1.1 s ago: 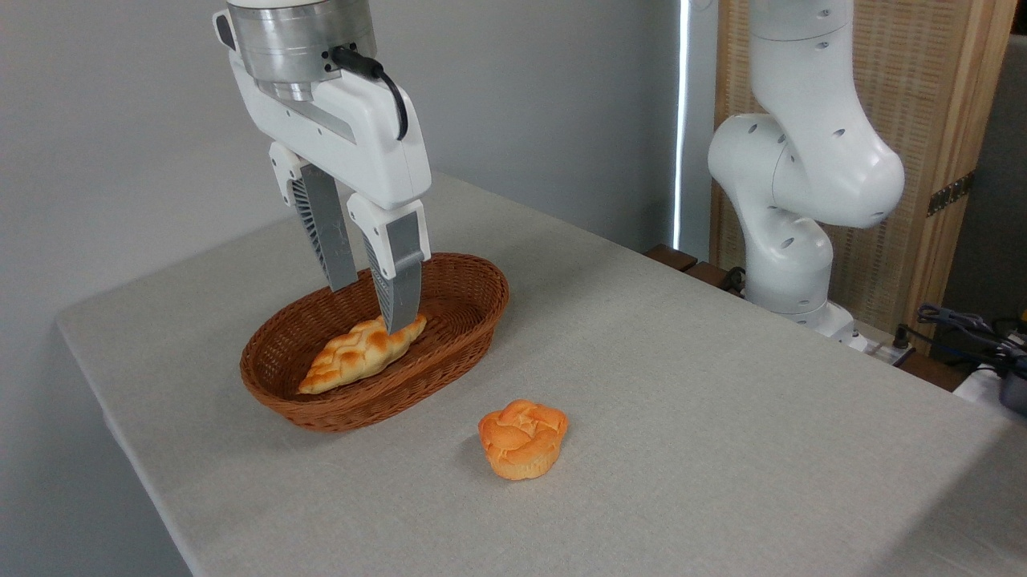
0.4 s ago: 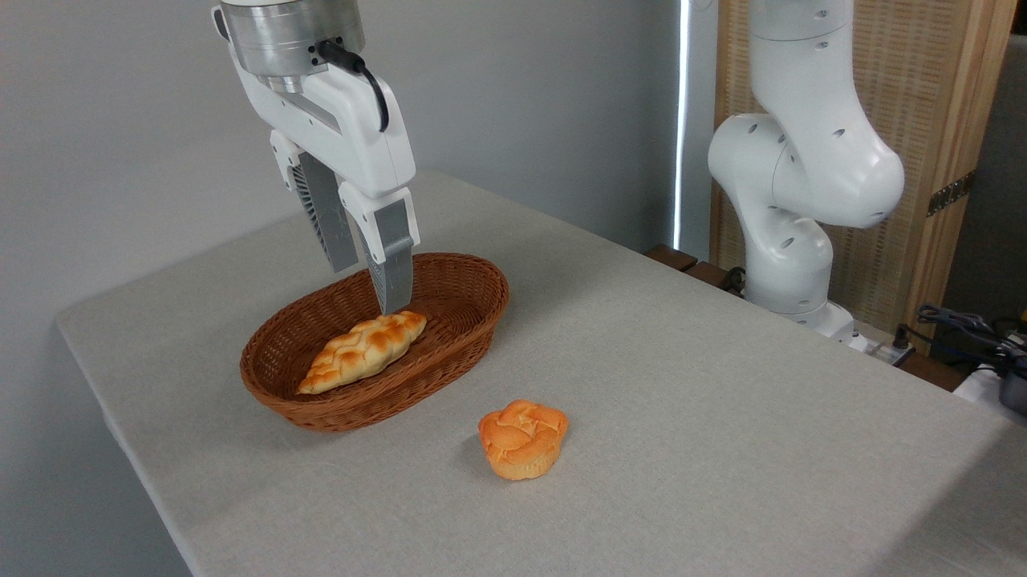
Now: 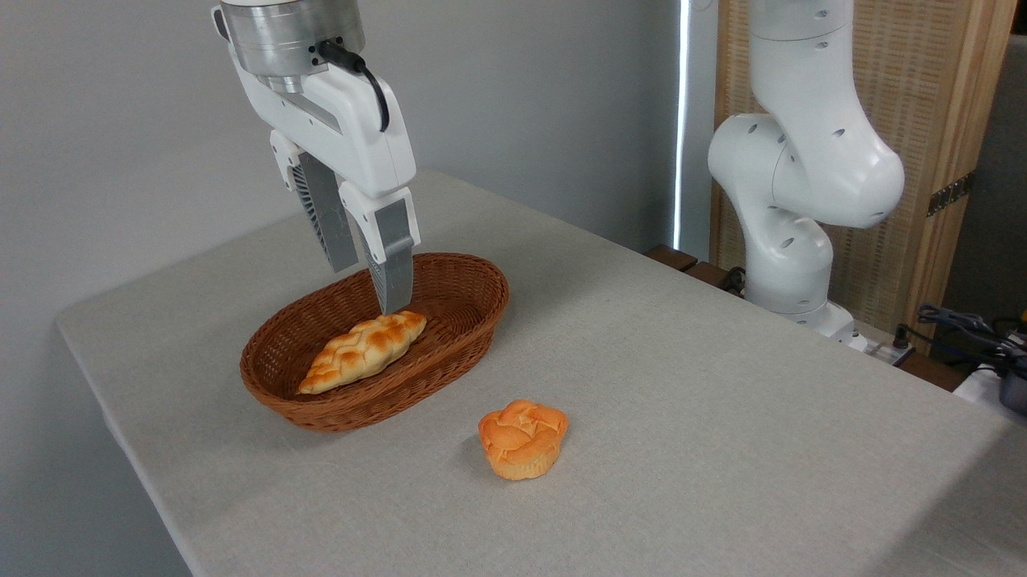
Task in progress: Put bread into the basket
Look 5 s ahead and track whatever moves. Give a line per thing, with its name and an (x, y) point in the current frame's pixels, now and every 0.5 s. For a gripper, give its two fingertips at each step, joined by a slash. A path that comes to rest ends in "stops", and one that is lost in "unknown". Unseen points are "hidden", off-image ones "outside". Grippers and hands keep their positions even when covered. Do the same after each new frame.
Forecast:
robot gripper: (393, 311)/(343, 269) (395, 312)/(343, 270) (396, 312)/(343, 271) (406, 316)/(353, 275) (412, 319)/(359, 279) (416, 320)/(362, 281) (438, 321)/(382, 283) (472, 348)/(416, 309) (502, 410)/(454, 372) (504, 422)/(466, 382) (508, 434)/(477, 395)

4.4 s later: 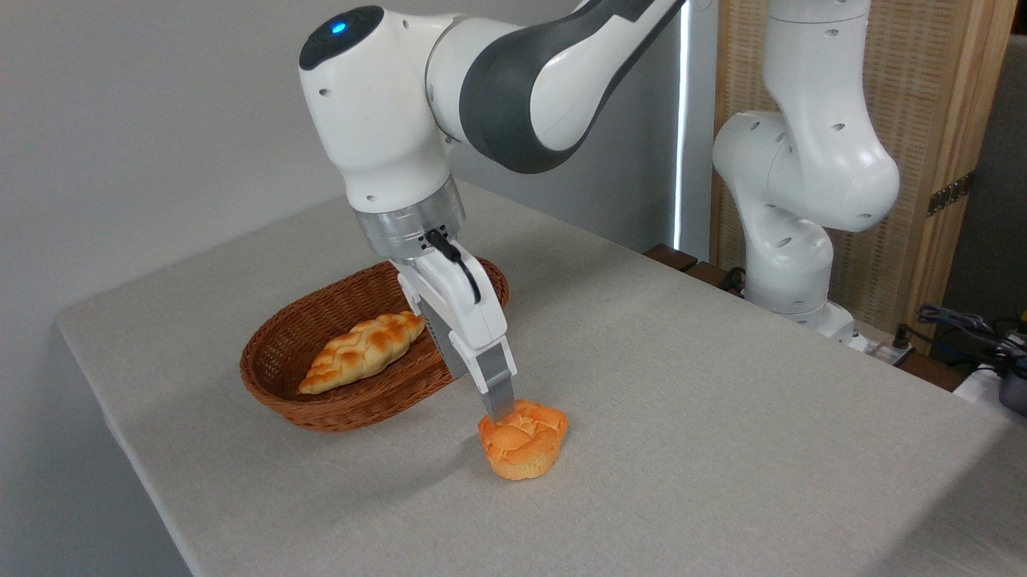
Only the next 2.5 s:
round orange bread bun: (523, 439) (524, 440) (525, 440) (526, 439) (518, 422) (485, 383)
robot gripper: (502, 418)/(462, 378) (506, 430)/(474, 391) (510, 442)/(485, 405) (513, 449)/(495, 415) (500, 429)/(489, 406) (465, 386)/(457, 365)

